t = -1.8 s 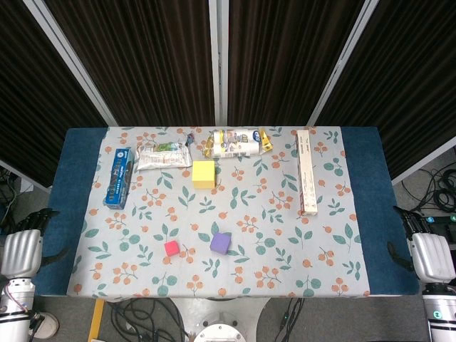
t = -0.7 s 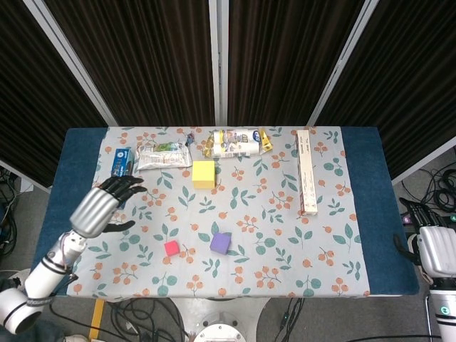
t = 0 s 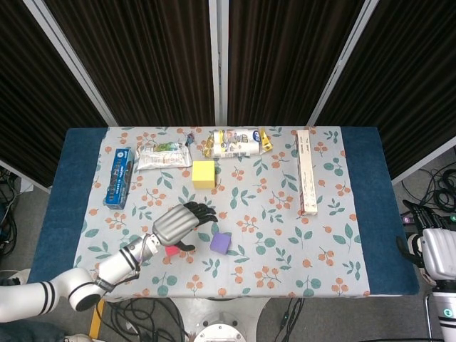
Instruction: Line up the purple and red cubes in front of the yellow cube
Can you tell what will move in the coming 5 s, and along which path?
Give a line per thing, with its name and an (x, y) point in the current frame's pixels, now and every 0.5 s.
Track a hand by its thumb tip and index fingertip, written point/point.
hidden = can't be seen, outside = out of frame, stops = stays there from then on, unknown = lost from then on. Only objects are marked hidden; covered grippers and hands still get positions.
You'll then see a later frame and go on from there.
purple cube: (220, 243) (220, 243) (221, 243) (220, 226) (219, 211) (218, 207) (217, 207) hidden hidden hidden hidden
left robot hand: (195, 247)/(217, 221) (213, 256)/(234, 230) (216, 252)/(229, 234) (215, 234)/(231, 220) (214, 219)/(231, 208) (211, 214)/(232, 204) (213, 210)/(237, 190) (223, 212)/(248, 186) (230, 214)/(256, 189) (224, 211)/(251, 189) (216, 207)/(242, 189)
right robot hand: (397, 237)/(403, 200) (396, 237)/(400, 202) (399, 239)/(405, 203) (401, 240)/(407, 204) (403, 241)/(409, 205) (404, 242)/(411, 207) (406, 242)/(413, 207) (407, 243)/(416, 208) (409, 245)/(418, 209) stops

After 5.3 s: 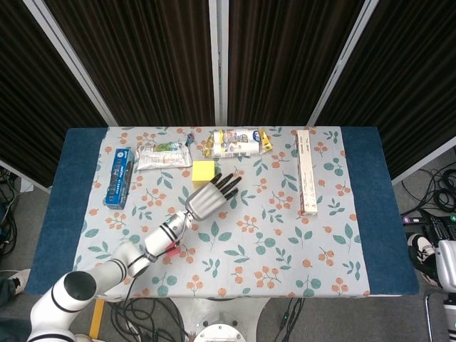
left robot hand: (213, 207)/(238, 190) (197, 204)/(222, 186) (187, 202)/(211, 182) (193, 201)/(217, 176) (197, 201)/(222, 174) (202, 204)/(227, 178) (211, 212)/(237, 186) (209, 209)/(237, 184) (208, 204)/(234, 179) (206, 202)/(232, 175) (198, 209)/(222, 182)
right robot hand: (409, 245)/(419, 209) (409, 245)/(418, 209) (408, 244)/(418, 209) (410, 245)/(419, 209) (412, 246)/(421, 209) (413, 247)/(423, 209) (414, 248)/(425, 211) (415, 249)/(426, 212) (415, 249)/(427, 212) (415, 249)/(427, 212) (413, 247)/(424, 211)

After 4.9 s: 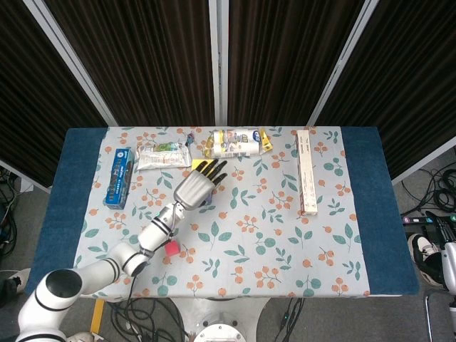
red cube: (172, 248) (172, 248) (172, 248) (172, 248) (172, 248) (172, 244) (200, 220) (207, 212) hidden hidden (208, 209)
left robot hand: (204, 202)/(227, 174) (173, 237)/(200, 214) (168, 258)/(193, 243) (166, 255)/(188, 242) (165, 254)/(182, 242) (167, 249)/(182, 238) (194, 225)/(212, 217) (201, 217)/(221, 212) (202, 213)/(221, 208) (202, 213)/(222, 204) (202, 216)/(223, 198)
right robot hand: (414, 248)/(426, 211) (408, 245)/(415, 209) (404, 246)/(413, 210) (403, 246)/(413, 210) (403, 246)/(413, 210) (405, 246)/(414, 210) (409, 247)/(418, 212) (414, 249)/(425, 213) (415, 250)/(427, 214) stops

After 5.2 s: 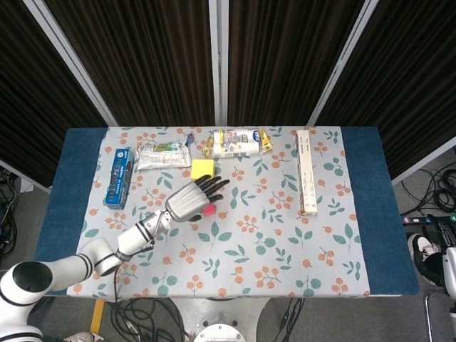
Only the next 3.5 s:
left robot hand: (202, 217)/(223, 197) (219, 217)/(243, 195) (216, 215)/(242, 193) (209, 212)/(235, 192) (204, 211)/(229, 190) (200, 210)/(225, 188) (189, 207)/(208, 180) (131, 210)/(131, 175)
right robot hand: (416, 252)/(429, 215) (414, 250)/(426, 215) (415, 250)/(427, 214) (416, 251)/(429, 214) (417, 251)/(430, 215) (417, 251)/(430, 215) (415, 250)/(427, 213) (408, 245)/(418, 207)

